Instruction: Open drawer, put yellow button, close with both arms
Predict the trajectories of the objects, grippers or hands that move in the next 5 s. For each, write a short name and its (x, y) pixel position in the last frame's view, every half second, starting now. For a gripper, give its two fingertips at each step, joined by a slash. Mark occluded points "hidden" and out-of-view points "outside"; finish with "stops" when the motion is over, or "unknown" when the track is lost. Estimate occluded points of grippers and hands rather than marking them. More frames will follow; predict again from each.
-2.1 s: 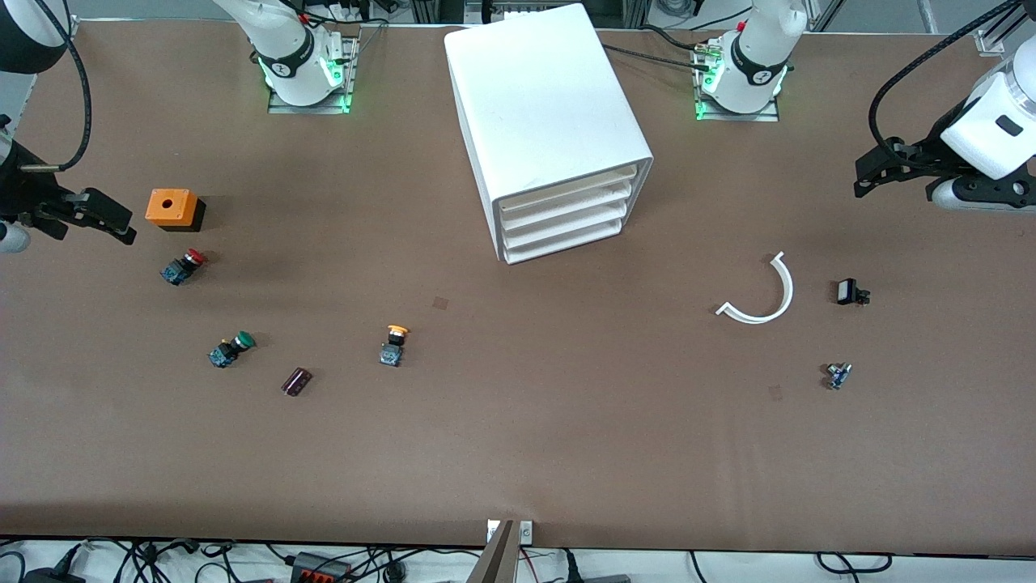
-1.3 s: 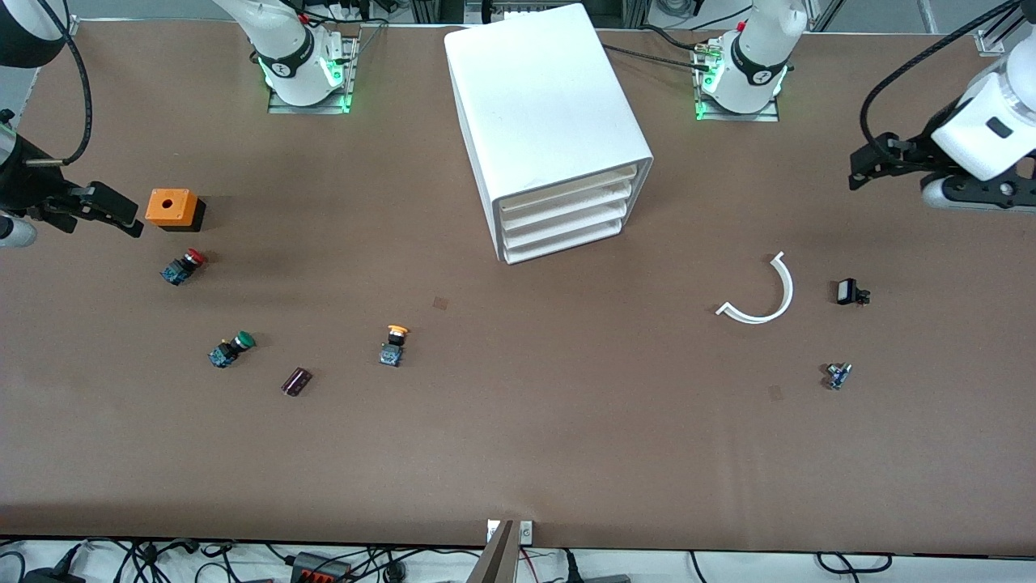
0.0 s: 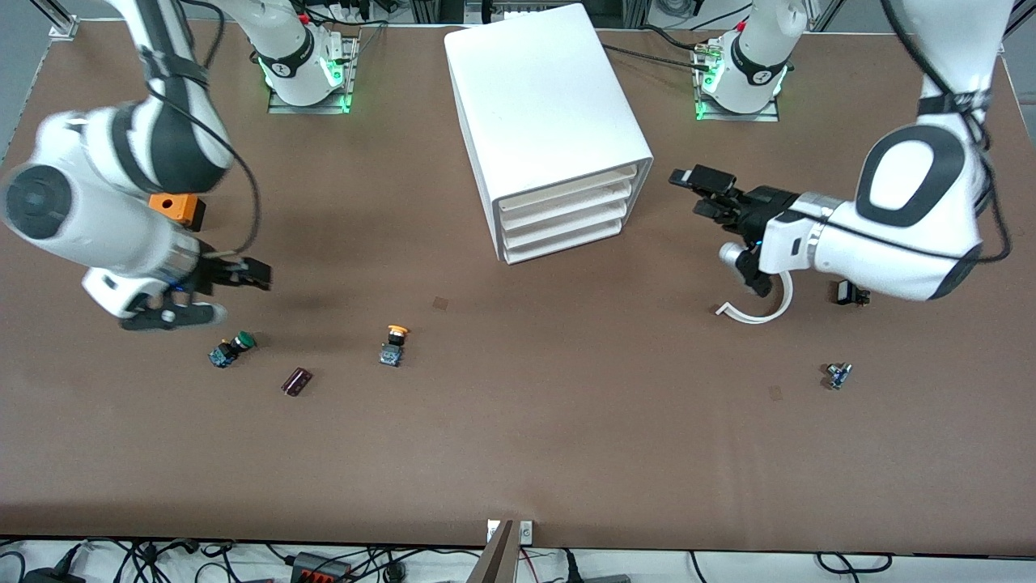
yellow push button: (393, 345) (393, 345) (393, 345) (393, 345) (393, 345) (388, 344) (382, 344) (427, 313) (493, 271) (550, 234) (560, 231)
white cabinet drawer: (567, 185) (567, 185) (567, 185) (567, 185) (567, 185) (572, 198) (578, 214) stops
robot's left gripper: (671, 176)/(693, 205) (621, 190)/(622, 219) (603, 181)/(600, 207) (585, 173)/(583, 189) (582, 180)/(582, 184) (590, 210)/(589, 213) (604, 238)/(604, 242) (613, 243)/(616, 263) (648, 239)/(675, 253) (716, 267)/(765, 273) (751, 281)/(805, 285)
robot's right gripper: (213, 291)/(265, 287) (310, 335)/(357, 335) (367, 334)/(410, 342) (364, 336)/(406, 345) (371, 342)/(411, 352) (378, 348)/(396, 353) (375, 350)/(394, 355) (388, 326)/(412, 328) (479, 277)/(503, 273) (540, 238)/(563, 230) (563, 231)/(584, 222)

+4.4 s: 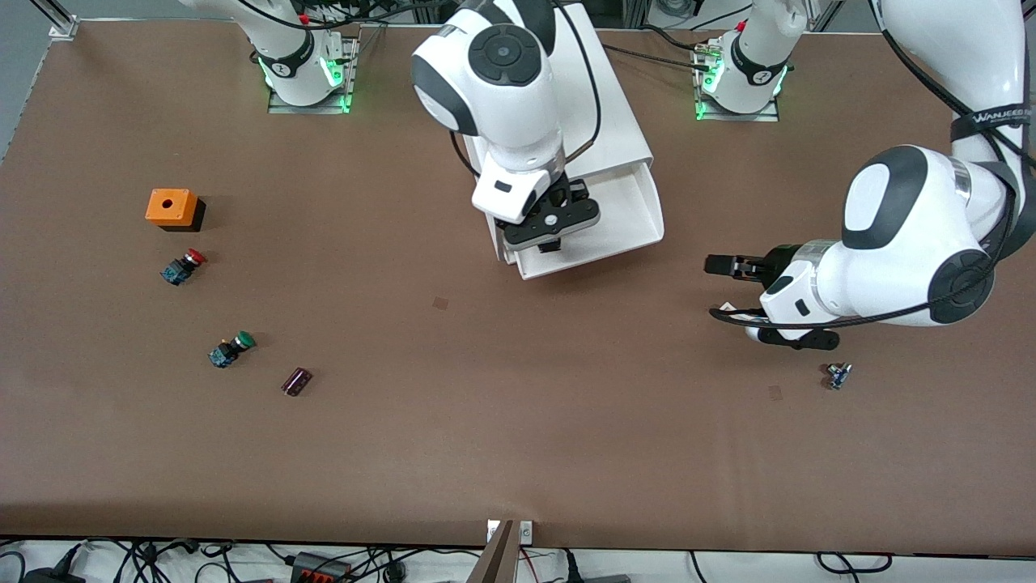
yellow push button: (549, 235) (558, 231) (568, 228) (576, 225) (575, 222) (574, 220) (571, 214) (569, 207) hidden hidden hidden
white cabinet drawer: (580, 219) (580, 219) (580, 219) (580, 219) (580, 219) (580, 219) (578, 215) (575, 208) (570, 191) stops
robot's left gripper: (706, 263)/(753, 270) (750, 281)/(804, 285) (753, 284)/(806, 286) (753, 284)/(806, 286) (752, 288)/(805, 289) (686, 312)/(735, 300) (595, 292)/(642, 278) (570, 262)/(616, 251) (555, 222)/(600, 213) (553, 208)/(599, 201) (585, 239)/(633, 230)
robot's right gripper: (534, 240)/(558, 232) (560, 233)/(581, 225) (564, 225)/(584, 217) (554, 230)/(589, 216) (505, 243)/(560, 229) (297, 318)/(361, 315) (130, 342)/(196, 344) (28, 289)/(97, 297) (8, 223)/(80, 231) (26, 217)/(96, 223) (42, 192)/(110, 198)

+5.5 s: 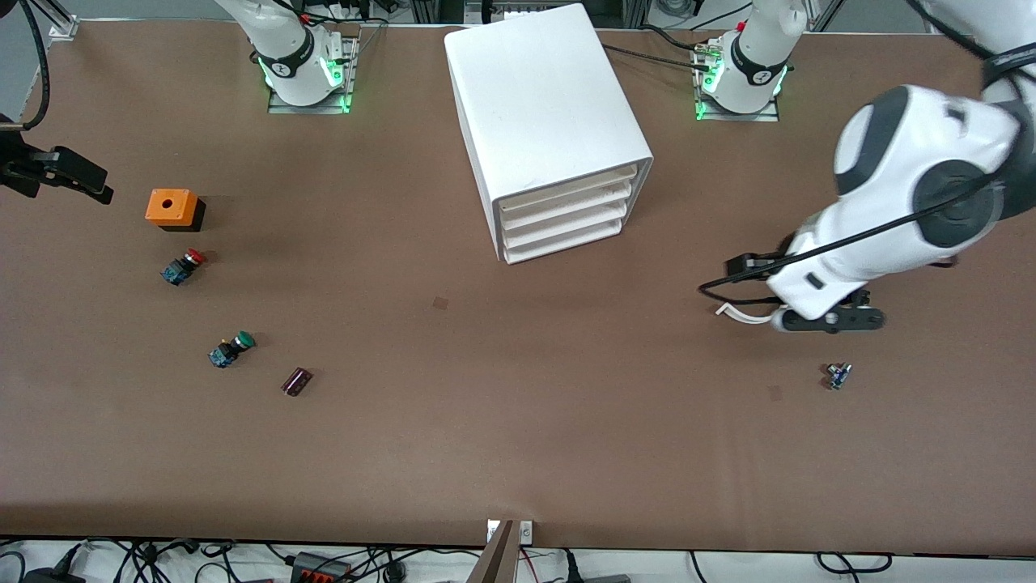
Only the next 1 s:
robot's left gripper: (731, 276)/(788, 274) (829, 234)/(895, 238) (849, 220)/(913, 225)

